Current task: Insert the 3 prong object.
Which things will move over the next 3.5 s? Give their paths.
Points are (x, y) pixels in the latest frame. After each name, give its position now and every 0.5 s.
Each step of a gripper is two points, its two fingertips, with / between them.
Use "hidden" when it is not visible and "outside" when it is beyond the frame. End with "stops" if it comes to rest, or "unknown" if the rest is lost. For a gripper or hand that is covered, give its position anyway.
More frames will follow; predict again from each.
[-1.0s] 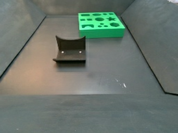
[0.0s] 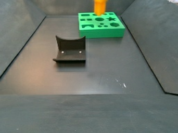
orange three-prong peg: (100, 6) (103, 9) (105, 12) (106, 13) (105, 13) (104, 14) (103, 16) (103, 18)
robot gripper: outside outside (100, 11)/(115, 12) (99, 11)/(114, 13) (98, 10)/(113, 14) (98, 10)/(112, 15) (97, 13)/(111, 18) (97, 16)/(110, 21)

